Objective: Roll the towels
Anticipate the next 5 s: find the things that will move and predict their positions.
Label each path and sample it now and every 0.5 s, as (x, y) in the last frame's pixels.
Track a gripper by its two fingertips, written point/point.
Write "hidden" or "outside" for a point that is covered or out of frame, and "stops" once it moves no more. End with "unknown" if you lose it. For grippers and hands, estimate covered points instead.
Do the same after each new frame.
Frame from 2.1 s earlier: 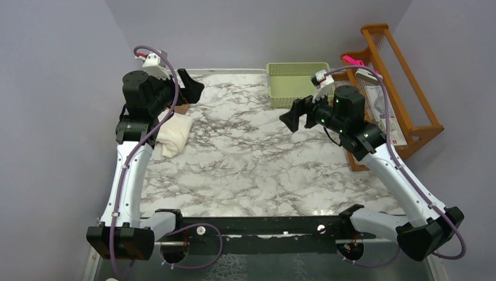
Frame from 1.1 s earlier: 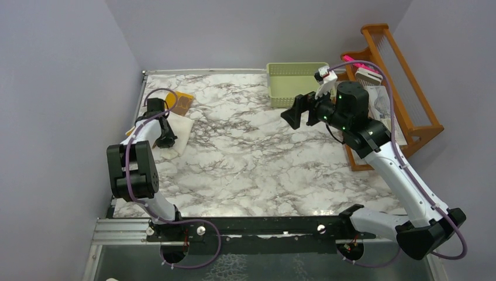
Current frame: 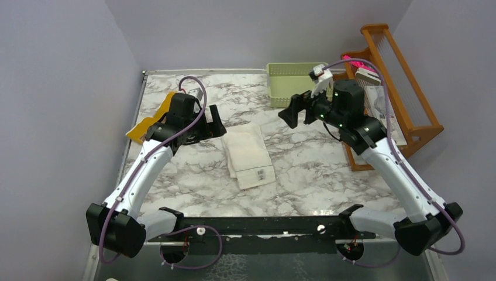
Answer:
cream white towel: (248, 155) (248, 155) (247, 134) (246, 99) (252, 139) (256, 163) (256, 163) (256, 162) (257, 158) (256, 154) (252, 142)
robot's left gripper: (204, 134)/(226, 130) (186, 131)/(209, 127) (187, 142)/(209, 138) (194, 152)/(215, 147) (180, 139)/(203, 135) (180, 140)/(203, 136) (180, 141)/(203, 138) (182, 146)/(204, 142) (208, 163)/(228, 159) (239, 158)/(243, 158) (211, 132)/(211, 132)
robot's right gripper: (279, 114)/(299, 103) (255, 153)/(272, 141) (253, 155)/(254, 154) (251, 96)/(253, 96) (257, 128)/(269, 121) (243, 147)/(258, 133) (234, 177)/(248, 163) (245, 176)/(246, 175) (252, 132)/(253, 132) (283, 132)/(284, 131) (297, 122)/(299, 122)

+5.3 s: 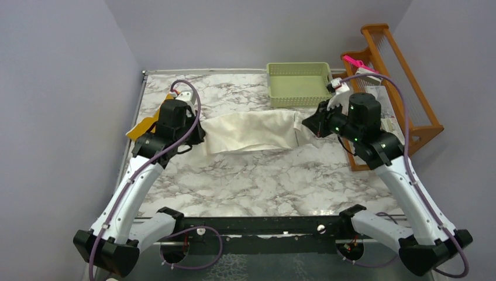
cream white towel: (250, 134) (256, 142) (263, 151) (264, 152) (264, 152) (264, 152) (264, 152) (263, 150) stops
robot's left gripper: (202, 132)/(204, 132) (183, 129)/(205, 131) (193, 161)/(212, 159) (202, 168)/(215, 164) (201, 170)/(217, 163) (199, 176)/(215, 169) (206, 171)/(207, 170) (202, 144)/(204, 144) (196, 160)/(205, 157) stops
robot's right gripper: (304, 121)/(305, 120) (318, 123)/(331, 128) (314, 133)/(329, 138) (312, 133)/(328, 137) (312, 133)/(328, 137) (311, 135)/(328, 139) (311, 135)/(328, 139) (312, 142)/(329, 149) (314, 159)/(327, 166) (318, 163)/(320, 165) (322, 150)/(323, 151)

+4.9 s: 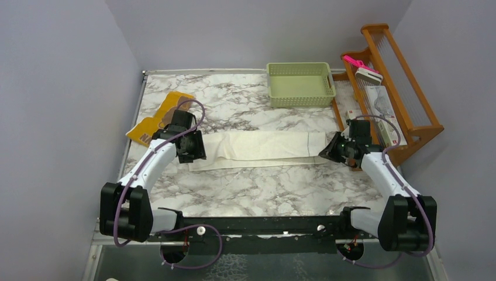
cream white towel: (260, 149) (260, 149) (260, 149) (260, 149) (259, 149) (258, 147) (253, 156) (253, 156) (252, 147) (252, 143) (252, 143)
robot's left gripper: (194, 160)/(205, 158) (194, 165)/(204, 163) (191, 166)/(202, 163) (194, 166)/(197, 165) (193, 149)/(193, 149) (174, 137)/(174, 137) (164, 139)/(165, 139) (187, 134)/(187, 134) (181, 105)/(194, 100) (186, 138)/(198, 133) (195, 158)/(196, 158)
robot's right gripper: (321, 154)/(322, 155) (322, 146)/(323, 147) (322, 148)/(323, 149) (321, 150)/(322, 150) (322, 145)/(323, 146) (337, 120)/(338, 120) (337, 128)/(338, 128) (317, 127)/(318, 127) (305, 103)/(316, 112) (298, 132)/(302, 133) (302, 161)/(304, 162)

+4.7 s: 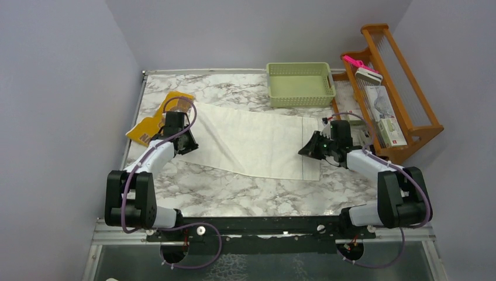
robot's left gripper: (193, 148)/(196, 146) (196, 159)/(197, 159) (195, 173)/(196, 172) (183, 126)/(201, 119) (182, 115)/(193, 113) (187, 116)/(195, 115) (189, 115)/(192, 115) (187, 115)/(187, 115) (185, 109)/(185, 109) stops
robot's right gripper: (299, 152)/(300, 152) (305, 162)/(307, 164) (314, 160)/(317, 162) (321, 114)/(337, 122) (315, 104)/(331, 110) (313, 106)/(329, 112) (313, 109)/(328, 114) (311, 112)/(324, 117) (311, 109)/(321, 110) (307, 116)/(313, 116) (314, 115)/(315, 115)

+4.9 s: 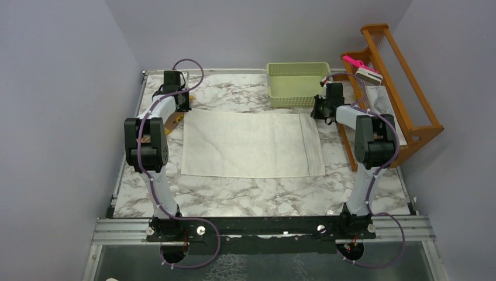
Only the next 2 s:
cream white towel: (252, 144) (252, 136) (257, 132) (256, 138) (256, 143)
robot's left gripper: (185, 110)/(186, 110) (186, 99)/(186, 99) (186, 108)/(186, 108) (183, 132)/(183, 132) (184, 140)/(185, 140)
robot's right gripper: (313, 115)/(314, 115) (316, 102)/(317, 102) (322, 99)/(323, 99) (322, 136)/(324, 136) (325, 134)/(326, 134)

